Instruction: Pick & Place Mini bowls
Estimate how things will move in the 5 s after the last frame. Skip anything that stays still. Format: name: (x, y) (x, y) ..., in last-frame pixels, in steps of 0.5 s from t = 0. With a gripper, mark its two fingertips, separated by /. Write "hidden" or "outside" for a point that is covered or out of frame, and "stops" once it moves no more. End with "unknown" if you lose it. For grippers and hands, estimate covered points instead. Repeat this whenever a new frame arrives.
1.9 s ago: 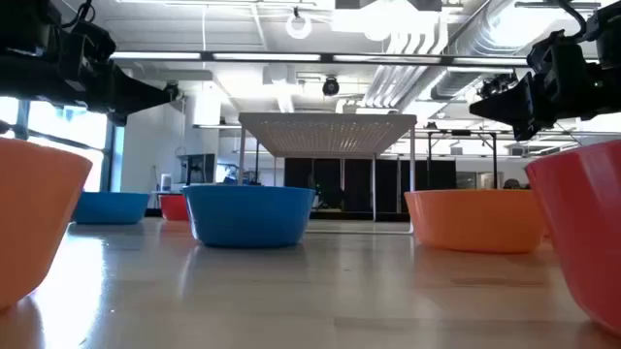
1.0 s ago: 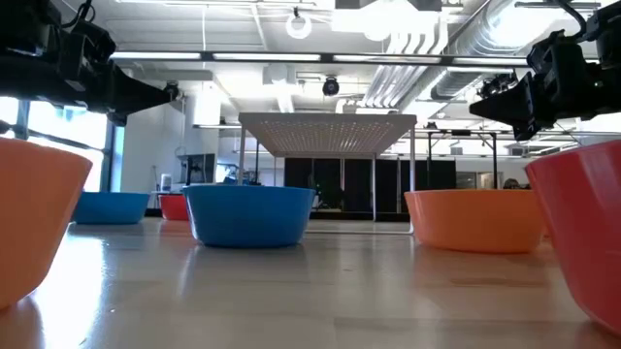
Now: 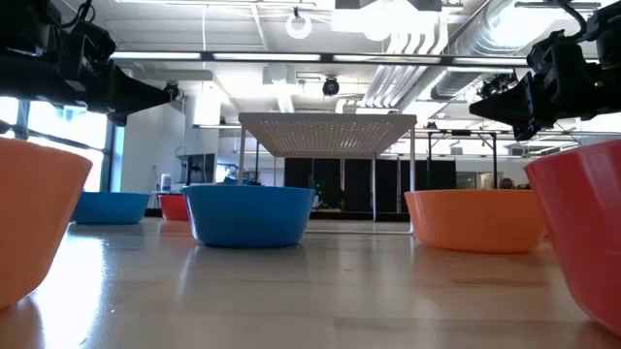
orange mini bowl: (477, 221) (477, 221) (477, 221) (477, 221) (477, 221) (477, 221) (489, 221) (421, 78) (331, 80) hidden hidden
robot's right gripper: (471, 111)/(471, 111) (469, 86)/(469, 86) (475, 59)/(475, 59) (456, 74)/(456, 74) (468, 80)/(464, 84) (532, 174)/(504, 178) (538, 244)/(528, 242) (450, 49)/(449, 49) (316, 77)/(316, 77) (303, 133)/(303, 133) (300, 134)/(300, 133)

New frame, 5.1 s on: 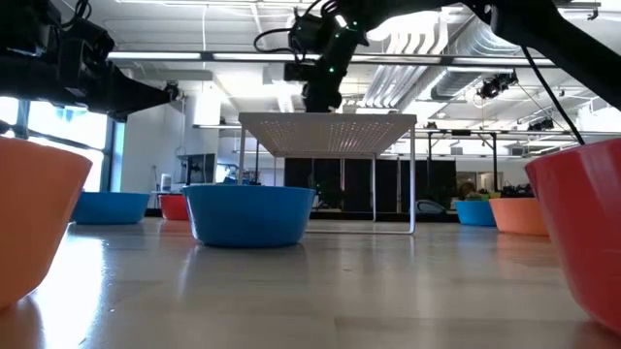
blue mini bowl: (109, 207) (109, 207) (109, 207) (109, 207) (109, 207) (109, 207) (120, 193) (149, 158) (213, 129) (284, 102) (292, 109)
robot's left gripper: (169, 105)/(169, 105) (168, 104)/(168, 104) (169, 121)/(169, 121) (173, 135)/(173, 135) (141, 156)/(141, 156) (133, 183)/(140, 182) (127, 207)/(132, 206) (153, 158)/(153, 158) (244, 80)/(244, 80) (289, 102)/(289, 102) (291, 106)/(292, 104)
robot's right gripper: (302, 135)/(302, 134) (301, 68)/(301, 69) (358, 57)/(358, 57) (418, 58)/(418, 58) (428, 55)/(428, 55) (433, 48)/(433, 48) (434, 53)/(434, 53) (434, 61)/(434, 61) (433, 67)/(433, 67) (433, 68)/(433, 68) (434, 74)/(434, 74)

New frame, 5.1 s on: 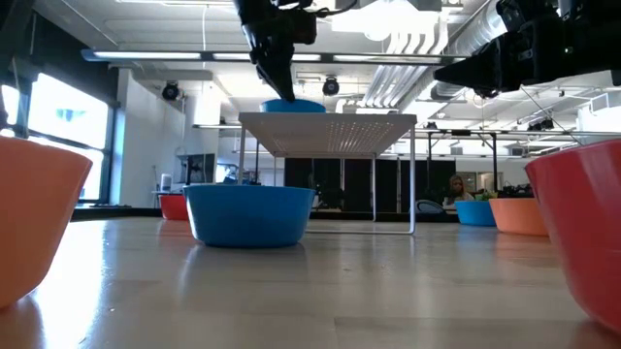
robot's left gripper: (291, 106)/(292, 104) (294, 87)/(294, 86) (280, 67)/(280, 67) (238, 115)/(238, 115) (228, 98)/(228, 97) (222, 93)/(222, 93) (221, 98)/(221, 98) (221, 98)/(221, 98) (221, 99)/(221, 99) stops
robot's right gripper: (434, 74)/(434, 74) (433, 68)/(433, 68) (434, 72)/(434, 72) (431, 71)/(431, 71) (452, 66)/(452, 66) (489, 69)/(488, 75) outside outside outside (589, 72)/(589, 72) outside

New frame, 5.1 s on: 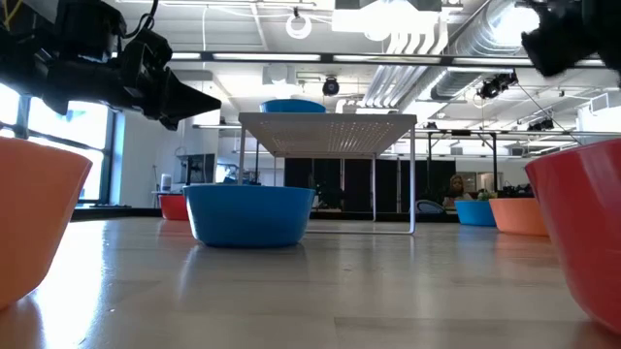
red mini bowl: hidden hidden hidden (476, 47) (400, 88) (375, 107) (367, 106) (364, 106) stops
robot's left gripper: (220, 103)/(220, 103) (220, 103)/(220, 103) (221, 104)/(221, 104) (221, 104)/(221, 104) (221, 104)/(221, 104) (221, 103)/(221, 103) (221, 103)/(221, 103) (222, 102)/(222, 102) (222, 99)/(222, 99) (224, 91)/(224, 91) (224, 92)/(224, 92)
robot's right gripper: outside outside (605, 136)/(605, 137) (460, 33)/(460, 33) (390, 86)/(390, 86) (370, 108)/(370, 108) (367, 112)/(367, 112) (362, 111)/(362, 111) (360, 110)/(360, 110) (358, 110)/(358, 110) (366, 115)/(366, 115)

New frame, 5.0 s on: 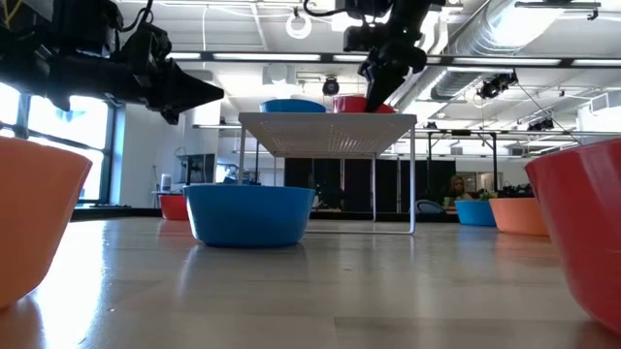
robot's right gripper: (366, 115)/(366, 115) (360, 117)/(358, 117) (315, 94)/(313, 93) (307, 106)/(307, 106) (303, 101)/(302, 101) (297, 95)/(296, 95) (325, 61)/(323, 60) (404, 97)/(404, 97) (407, 116)/(407, 116) (391, 117)/(391, 117) (387, 92)/(387, 92)

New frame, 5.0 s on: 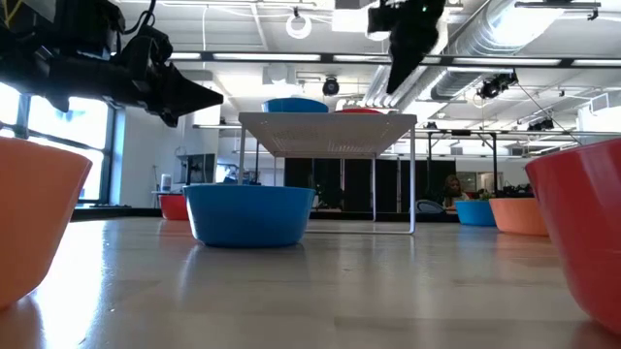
red mini bowl: hidden hidden hidden hidden hidden hidden (92, 116) (317, 80) (399, 157) (405, 167) (412, 176)
robot's left gripper: (223, 98)/(223, 98) (223, 105)/(223, 105) (219, 115)/(219, 115) (160, 108)/(160, 108) (87, 133)/(63, 119) (40, 206)/(12, 203) (109, 132)/(109, 131) (310, 108)/(310, 108) (363, 161)/(363, 161) (363, 166)/(363, 166) (376, 176)/(377, 175)
robot's right gripper: (387, 92)/(387, 92) (410, 86)/(410, 86) (435, 84)/(435, 84) (445, 95)/(445, 95) stops

